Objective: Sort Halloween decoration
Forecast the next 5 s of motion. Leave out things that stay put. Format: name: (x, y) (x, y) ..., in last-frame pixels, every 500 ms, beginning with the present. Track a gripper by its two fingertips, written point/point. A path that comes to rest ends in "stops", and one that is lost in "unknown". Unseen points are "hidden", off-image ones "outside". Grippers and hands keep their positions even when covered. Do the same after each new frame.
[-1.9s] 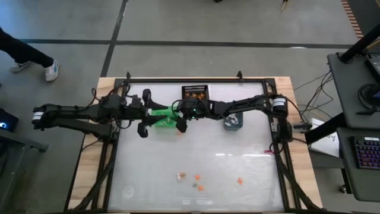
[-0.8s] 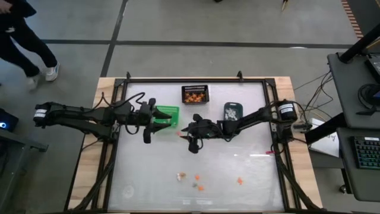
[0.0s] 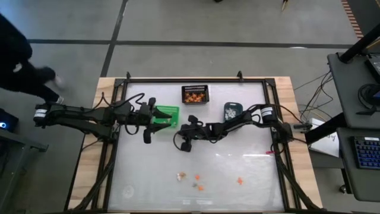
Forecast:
robot's left gripper: (172, 118)/(171, 124) (172, 119)/(171, 125) (178, 129)/(177, 135) (177, 141)/(176, 145) (179, 143)/(179, 143) stops
robot's right gripper: (177, 132)/(178, 132) (182, 137)/(182, 137) (191, 140)/(191, 140) (196, 141)/(196, 141) (191, 142)/(191, 142) (187, 138)/(187, 138) (187, 138)/(187, 138) (187, 142)/(187, 134) (183, 141)/(184, 134) (184, 138)/(184, 136) (184, 138)/(184, 136)

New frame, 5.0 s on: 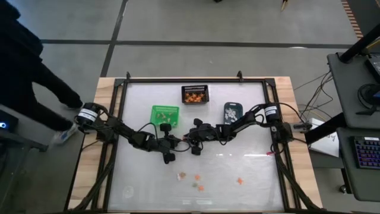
small orange decoration: (185, 137) (187, 131) hidden hidden hidden (197, 98) stops
robot's left gripper: (181, 140)/(181, 140) (177, 138)/(177, 138) (177, 138)/(177, 138) (177, 138)/(177, 138) (177, 138)/(177, 138) (177, 141)/(177, 141) (177, 147)/(177, 147) (175, 159)/(175, 159) (175, 165)/(175, 167) (180, 167)/(180, 174) (183, 169)/(183, 175)
robot's right gripper: (184, 138)/(184, 136) (185, 132)/(185, 130) (191, 106)/(192, 104) (198, 93)/(200, 92) (196, 93)/(200, 90) (200, 110)/(203, 106) (211, 141)/(213, 137) (228, 163)/(229, 158) (228, 162)/(230, 156) (221, 147)/(224, 141) (219, 146)/(221, 140)

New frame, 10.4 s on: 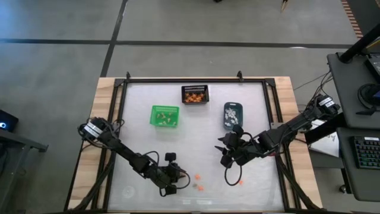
small brown decoration: (182, 175) (183, 174) (184, 171) (184, 165) (176, 140) hidden hidden hidden (163, 117) (163, 117) hidden
robot's left gripper: (186, 172)/(186, 176) (186, 173)/(186, 173) (187, 171)/(187, 171) (187, 167)/(187, 167) (179, 145)/(179, 145) (166, 115)/(166, 115) (164, 115)/(164, 115) (164, 112)/(164, 113) (167, 108)/(168, 111) (173, 107)/(174, 110) (180, 123)/(180, 127)
robot's right gripper: (216, 146)/(218, 140) (216, 146)/(218, 140) (216, 146)/(218, 140) (216, 146)/(218, 140) (216, 146)/(218, 140) (215, 146)/(218, 140) (215, 142)/(217, 136) (211, 128)/(214, 123) (212, 138)/(215, 135) (218, 164)/(221, 161) (242, 181)/(245, 177)

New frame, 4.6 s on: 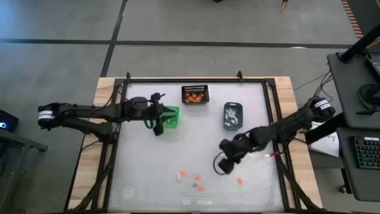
small orange decoration: (240, 181) hidden hidden hidden hidden hidden (240, 165) stops
robot's left gripper: (175, 111)/(175, 114) (181, 125)/(180, 128) (182, 125)/(182, 129) (185, 127)/(185, 131) (185, 127)/(185, 131) (193, 132)/(192, 135) (203, 135)/(203, 139) (204, 136)/(203, 139) (204, 139)/(203, 143) (205, 140)/(204, 144) (206, 135)/(206, 139)
robot's right gripper: (222, 169)/(225, 165) (244, 184)/(247, 179) (248, 195)/(248, 192) (243, 190)/(243, 190) (236, 169)/(236, 169) (236, 167)/(236, 167) (246, 167)/(246, 167) (244, 164)/(244, 164) (230, 164)/(230, 164) (235, 165)/(235, 165) (239, 164)/(239, 164)

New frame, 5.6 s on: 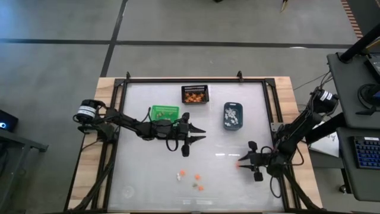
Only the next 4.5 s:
small orange decoration: (237, 165) (237, 166) (237, 166) (237, 167) (237, 167) (236, 165) (234, 162) (227, 146) (213, 122) (202, 104)
robot's left gripper: (206, 132)/(206, 136) (206, 132)/(206, 136) (206, 132)/(206, 136) (206, 132)/(206, 136) (206, 131)/(206, 135) (206, 130)/(206, 133) (206, 129)/(206, 133) (201, 128)/(201, 132) (187, 127)/(186, 131) (179, 131)/(178, 135)
robot's right gripper: (239, 166)/(239, 162) (238, 170)/(237, 162) (237, 170)/(237, 164) (237, 169)/(237, 166) (237, 168)/(236, 165) (236, 166)/(236, 166) (236, 165)/(236, 165) (228, 149)/(228, 149) (210, 115)/(210, 115) (200, 95)/(200, 95)

